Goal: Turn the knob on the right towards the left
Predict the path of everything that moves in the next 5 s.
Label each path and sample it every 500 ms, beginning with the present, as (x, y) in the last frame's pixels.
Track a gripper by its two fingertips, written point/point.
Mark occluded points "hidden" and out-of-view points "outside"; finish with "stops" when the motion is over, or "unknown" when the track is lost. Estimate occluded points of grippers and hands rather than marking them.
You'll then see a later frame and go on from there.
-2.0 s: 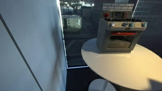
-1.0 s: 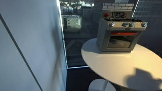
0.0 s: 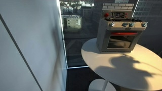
gripper: outside outside outside/(157, 16) outside/(156, 16) outside/(154, 17) (159, 22)/(148, 19) (155, 22)/(145, 18) (153, 23)/(144, 19) (150, 25)/(141, 19) (148, 25)/(140, 20) (147, 25)/(139, 20)

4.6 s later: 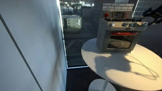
gripper: (147, 25)/(139, 20) (147, 25)/(139, 20) (145, 25)/(139, 21) (145, 25)/(141, 23) (145, 24)/(143, 23) (145, 24)/(143, 23) (145, 24)/(143, 23) (145, 24)/(144, 23) (146, 23)/(144, 22) (148, 22)/(146, 22) (151, 23)/(149, 23)

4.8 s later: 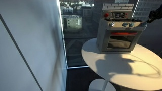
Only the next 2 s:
gripper: (149, 23)/(147, 23) (156, 24)/(155, 24) outside outside outside

